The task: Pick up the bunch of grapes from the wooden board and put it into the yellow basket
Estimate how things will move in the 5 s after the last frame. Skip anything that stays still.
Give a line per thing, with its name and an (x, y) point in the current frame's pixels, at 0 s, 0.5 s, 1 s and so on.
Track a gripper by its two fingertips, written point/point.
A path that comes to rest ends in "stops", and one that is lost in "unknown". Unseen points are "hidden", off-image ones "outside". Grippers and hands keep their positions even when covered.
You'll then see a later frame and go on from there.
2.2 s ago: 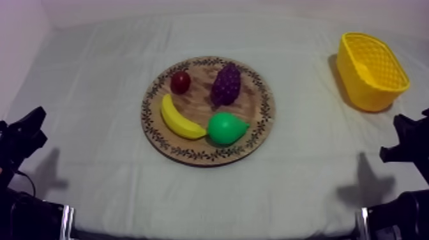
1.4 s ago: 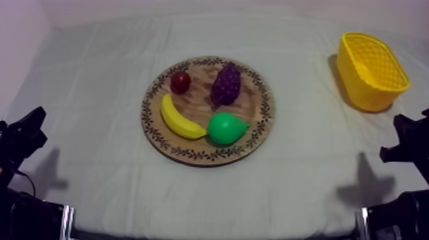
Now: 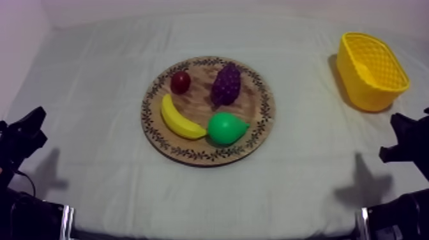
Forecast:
robot's right gripper: (398, 123)/(398, 123) (404, 85)/(405, 85) (385, 32)/(385, 32) outside outside (235, 12)/(236, 12) (235, 26)/(235, 26) (233, 40)/(245, 35) (219, 50)/(263, 35) (207, 70)/(250, 56) (209, 81)/(249, 68)

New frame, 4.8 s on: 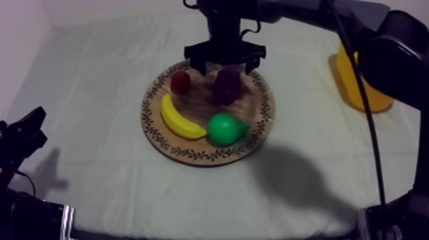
purple bunch of grapes: (226, 85) (226, 85) (234, 74) (263, 42) (316, 11) (368, 4) (388, 29) (384, 55) (375, 67) (371, 74) (371, 74)
robot's right gripper: (208, 78)/(249, 65) (210, 87)/(248, 75) (220, 81)/(245, 73) (247, 41)/(274, 34) outside outside (386, 18)/(408, 18) (373, 51)/(394, 50) (358, 63)/(389, 61) (377, 45)/(408, 45) (398, 53)/(426, 56)

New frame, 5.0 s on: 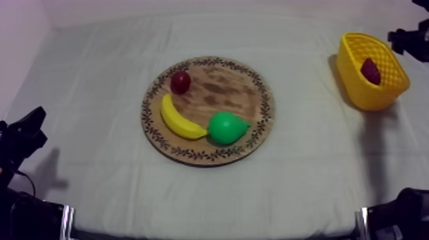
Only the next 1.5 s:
robot's right gripper: (398, 53)/(426, 56) (410, 85)/outside (402, 114)/(423, 114) (400, 123)/(401, 123)

